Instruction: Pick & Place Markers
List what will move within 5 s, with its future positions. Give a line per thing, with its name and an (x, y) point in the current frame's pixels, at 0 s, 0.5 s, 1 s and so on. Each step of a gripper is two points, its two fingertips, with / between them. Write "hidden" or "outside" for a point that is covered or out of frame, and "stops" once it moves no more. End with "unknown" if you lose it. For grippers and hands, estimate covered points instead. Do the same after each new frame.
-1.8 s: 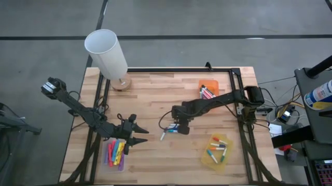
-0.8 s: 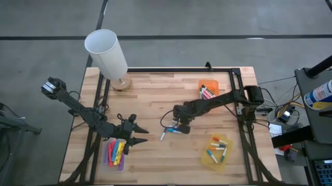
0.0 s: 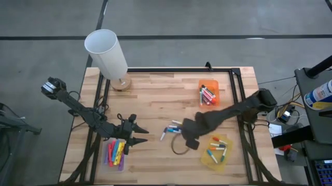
robot's right gripper: (192, 134)/(192, 133) (215, 148)/(215, 148) (219, 151)/(220, 150) (219, 151)/(222, 147) (214, 146)/(218, 141) (197, 134)/(200, 129) (178, 131)/(180, 125) (181, 135)/(183, 130) (183, 134)/(184, 130) (184, 132)/(184, 131) (195, 134)/(195, 134)

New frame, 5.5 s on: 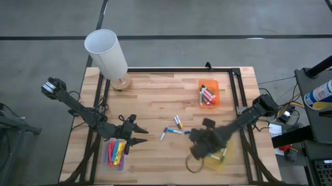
dark-blue-capped marker: (191, 132) hidden hidden hidden hidden hidden hidden hidden hidden hidden (215, 153)
robot's right gripper: (198, 137)/(199, 136) (189, 133)/(190, 128) (191, 133)/(191, 129) (191, 134)/(191, 131) (186, 132)/(186, 131) (195, 138)/(195, 137) (211, 153)/(212, 152) (219, 151)/(219, 150) (213, 150)/(215, 145) (188, 142)/(189, 138) (175, 130)/(176, 127)

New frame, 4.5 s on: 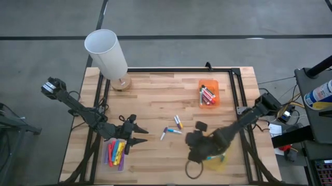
light-blue-capped marker: (174, 131) (174, 131) hidden hidden hidden hidden hidden hidden hidden hidden (217, 147)
robot's right gripper: (188, 142)/(189, 138) (175, 130)/(176, 127) (173, 132)/(174, 129) (173, 135)/(174, 132) (174, 132)/(174, 132) (197, 137)/(197, 136) (215, 148)/(216, 147) (218, 152)/(219, 151) (218, 151)/(220, 147) (204, 146)/(206, 142) (184, 118)/(187, 115)

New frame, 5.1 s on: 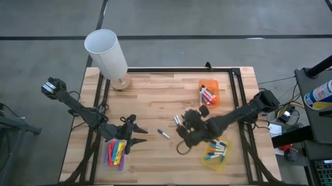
yellow-capped marker: (179, 121) hidden hidden hidden hidden hidden hidden hidden hidden (219, 147) (219, 147)
robot's right gripper: (182, 115)/(185, 112) (179, 114)/(182, 112) (176, 118)/(178, 117) (177, 121)/(179, 120) (180, 121)/(180, 120) (193, 129)/(194, 128) (209, 145)/(210, 144) (217, 147)/(219, 146) (212, 147)/(216, 144) (187, 139)/(190, 135) (181, 121)/(184, 118)

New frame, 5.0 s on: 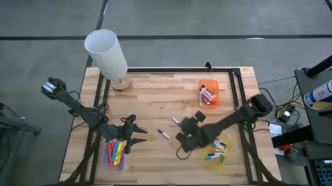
purple-capped marker: (177, 122) hidden hidden (177, 122) hidden hidden hidden hidden hidden hidden (218, 148)
robot's right gripper: (181, 121)/(184, 118) (174, 117)/(176, 114) (174, 120)/(177, 117) (175, 122)/(177, 119) (174, 124)/(176, 121) (174, 124)/(175, 124) (186, 135)/(186, 135) (209, 143)/(209, 143) (215, 145)/(216, 144) (211, 144)/(216, 141) (182, 147)/(184, 141)

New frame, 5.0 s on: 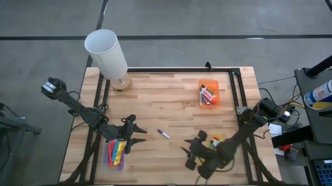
purple-capped marker: (163, 134) (163, 134) (163, 134) (162, 133) (165, 133) (183, 132) (206, 147) (217, 150) (220, 152) (218, 151) hidden
robot's right gripper: (182, 147)/(184, 141) (171, 141)/(174, 135) (163, 139)/(166, 134) (162, 135)/(164, 131) (164, 132)/(165, 132) (185, 131)/(185, 130) (211, 150)/(211, 150) (221, 149)/(222, 148) (220, 152)/(223, 147) (217, 155)/(222, 146) (204, 151)/(208, 141)

